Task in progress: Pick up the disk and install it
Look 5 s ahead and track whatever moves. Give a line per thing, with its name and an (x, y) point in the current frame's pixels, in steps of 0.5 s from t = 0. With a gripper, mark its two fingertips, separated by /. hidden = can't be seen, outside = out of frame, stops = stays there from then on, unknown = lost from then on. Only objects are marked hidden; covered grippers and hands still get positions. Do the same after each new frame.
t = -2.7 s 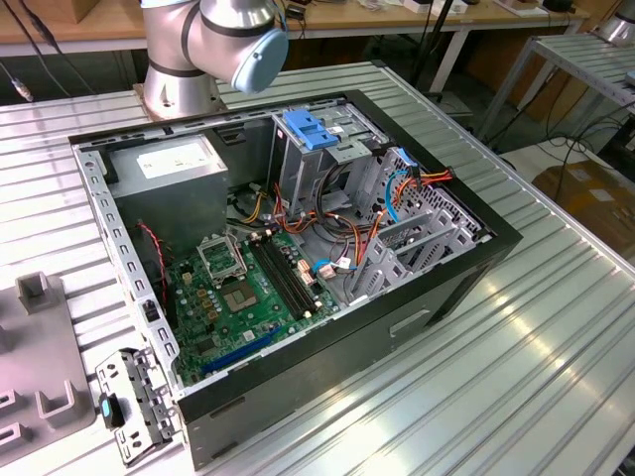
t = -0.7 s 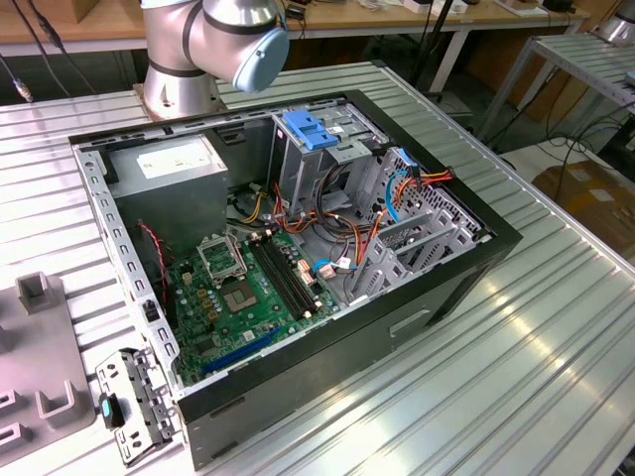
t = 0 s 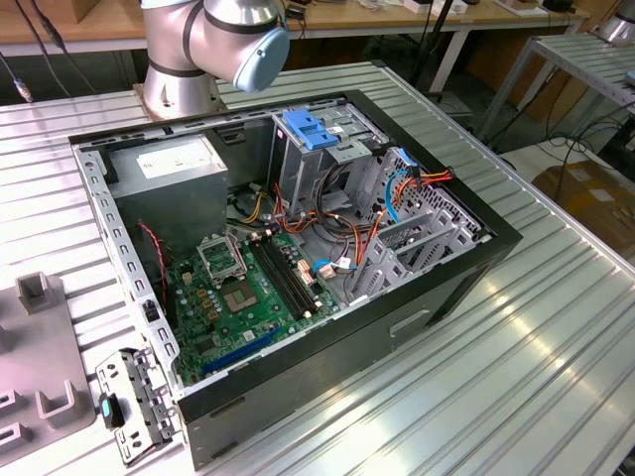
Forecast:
hard disk in blue caddy: hidden hidden hidden hidden hidden hidden (4, 141) (6, 132) (9, 119) (11, 105) (13, 93)

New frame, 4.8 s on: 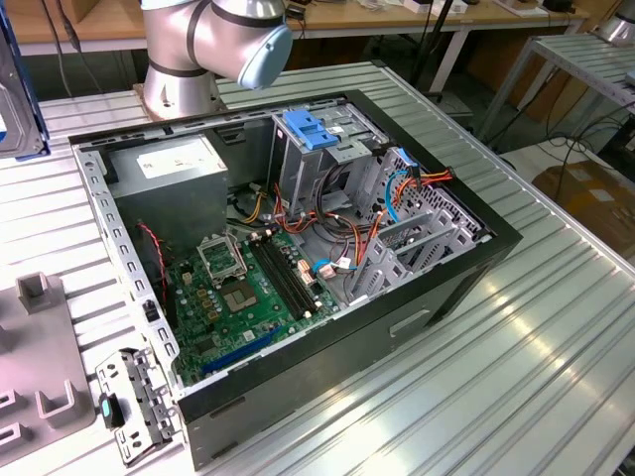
hard disk in blue caddy: (12, 97) (14, 91) (15, 89) (15, 89) (16, 86) (17, 83) (19, 81) (20, 79) (23, 78) (27, 77) (30, 77)

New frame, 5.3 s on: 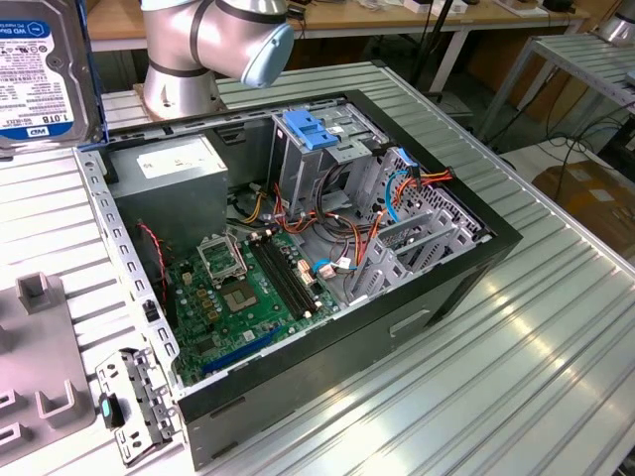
hard disk in blue caddy: (32, 76) (39, 75) (51, 74) (61, 73) (71, 79) (81, 84) (95, 87) (114, 85) (134, 83) (153, 81) (179, 79)
gripper: outside outside outside outside outside/(2, 51) (8, 38)/(13, 58) (43, 37)/(50, 56) (72, 36)/(80, 54) (92, 35)/(100, 53) (113, 35)/(122, 52) (137, 34)/(147, 51)

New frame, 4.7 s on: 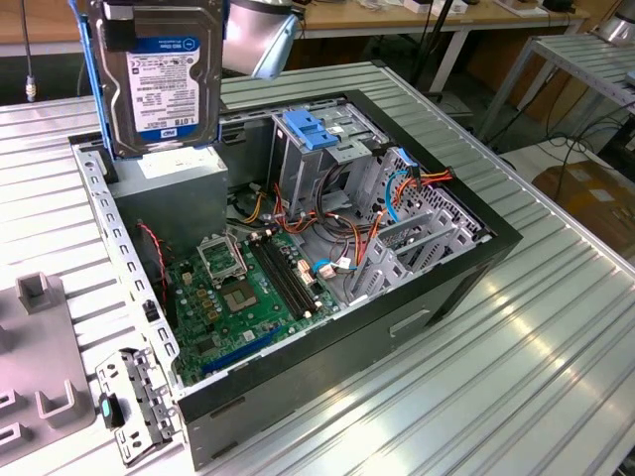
hard disk in blue caddy: (161, 80) (186, 79) (204, 77) (222, 75) (227, 75) (233, 74) (238, 73) (243, 72) (245, 75) (248, 78) (251, 82)
gripper: (120, 35)/(129, 52) (145, 34)/(155, 50) (166, 33)/(177, 49) (187, 32)/(198, 48) (200, 31)/(212, 46) (210, 30)/(221, 44) (210, 30)/(222, 45) (210, 30)/(222, 45) (212, 32)/(223, 47) (214, 35)/(226, 50) (217, 38)/(229, 54)

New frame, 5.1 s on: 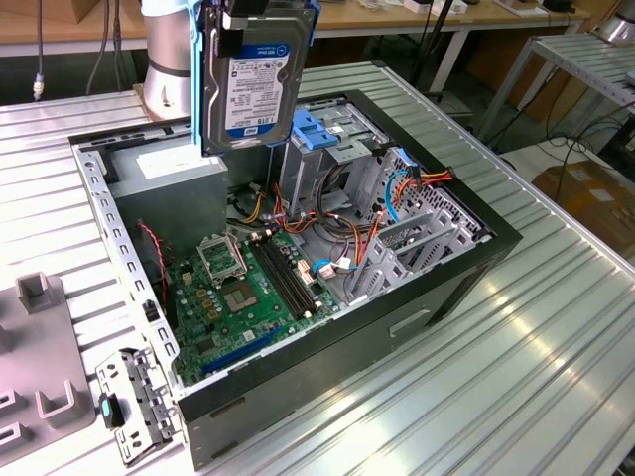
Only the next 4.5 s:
hard disk in blue caddy: (252, 83) (255, 87) (258, 91) (263, 97) (268, 103) (272, 108) (276, 113) (281, 120) (288, 128) (296, 137)
gripper: (218, 40)/(231, 55) (221, 43)/(233, 58) (225, 47)/(238, 63) (230, 53)/(243, 70) (235, 59)/(249, 76) (239, 63)/(253, 81) (244, 69)/(258, 87) (249, 75)/(264, 93) (256, 83)/(271, 102) (264, 92)/(280, 112)

